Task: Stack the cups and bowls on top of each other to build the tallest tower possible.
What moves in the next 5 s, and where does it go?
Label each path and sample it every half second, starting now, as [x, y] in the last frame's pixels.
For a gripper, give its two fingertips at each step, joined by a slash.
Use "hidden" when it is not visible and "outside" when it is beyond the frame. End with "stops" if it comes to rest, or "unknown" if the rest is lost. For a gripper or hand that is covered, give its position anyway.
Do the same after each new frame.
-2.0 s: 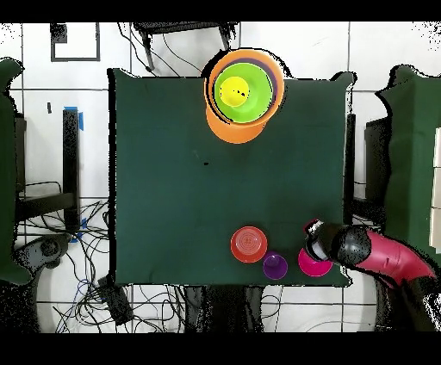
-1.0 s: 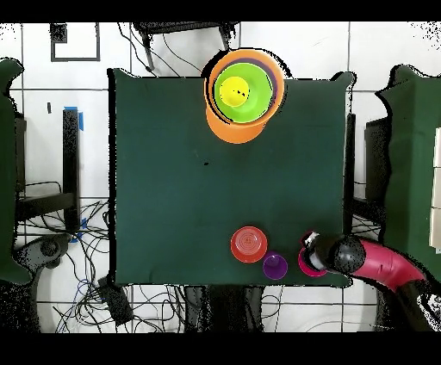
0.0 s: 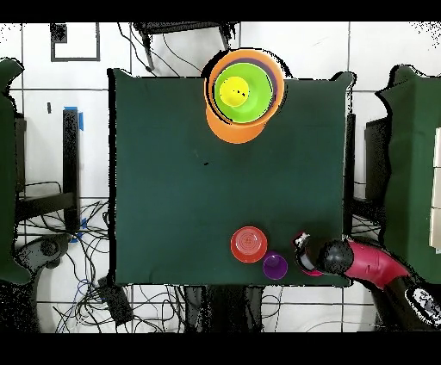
pink cup: [315, 260] [315, 260] [316, 259] [316, 258] [316, 258] [316, 258] [316, 258] [316, 258] [342, 243] [342, 223] hidden
gripper: [299, 242]/[305, 249] [306, 245]/[307, 246] [309, 245]/[309, 245] [305, 239]/[313, 249] [305, 239]/[313, 249] [305, 239]/[313, 248] [310, 236]/[319, 246] [317, 235]/[324, 242] [320, 237]/[320, 237] stops

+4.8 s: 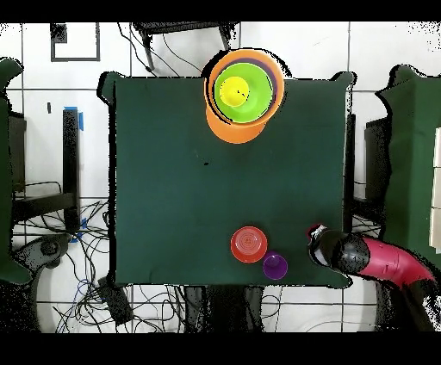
gripper: [319, 235]/[319, 235] [320, 232]/[321, 233] [313, 224]/[322, 234] [296, 213]/[305, 223] [281, 199]/[290, 209] [275, 193]/[284, 203] [255, 197]/[264, 208] [244, 201]/[252, 211] [241, 215]/[249, 225] [237, 225]/[244, 235] [235, 230]/[242, 239]

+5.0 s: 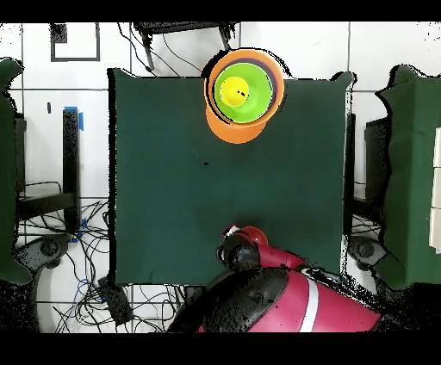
red bowl: [249, 244] [252, 248] [254, 249] [254, 245] [253, 238] [253, 229] [255, 209] [259, 176] [260, 153] [260, 129] [260, 111]
gripper: [235, 230]/[242, 240] [239, 235]/[240, 237] [243, 235]/[243, 235] [246, 229]/[246, 229] [248, 221]/[248, 221] [247, 214]/[247, 214] [248, 190]/[248, 190] [252, 156]/[252, 156] [251, 132]/[251, 132] [248, 108]/[248, 108] [246, 95]/[246, 95]

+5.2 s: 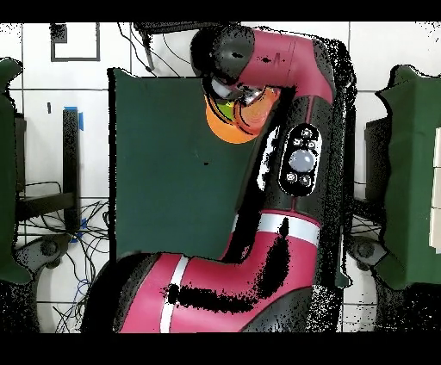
red bowl: [259, 109] [260, 106] [260, 103] [254, 101] [247, 96] [244, 94] [242, 92] [239, 90] [236, 90] stops
gripper: [245, 95]/[245, 95] [247, 91]/[247, 91] [246, 89]/[246, 89] [240, 86]/[240, 86] [234, 79]/[234, 79] [231, 78]/[231, 78] [230, 77]/[230, 77] [227, 74]/[227, 74] [225, 72]/[225, 72] [224, 75]/[224, 75] [221, 72]/[224, 76]

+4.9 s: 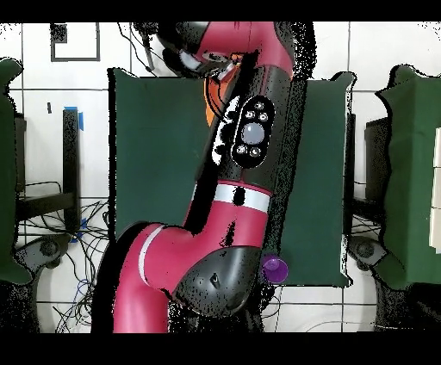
gripper: [223, 75]/[223, 75] [217, 69]/[228, 80] [216, 68]/[226, 79] [215, 63]/[226, 75] [214, 61]/[225, 75] [220, 84]/[230, 101] [250, 115]/[257, 134] [269, 160]/[274, 178] [262, 196]/[266, 212] [254, 212]/[257, 227] [245, 218]/[249, 232]

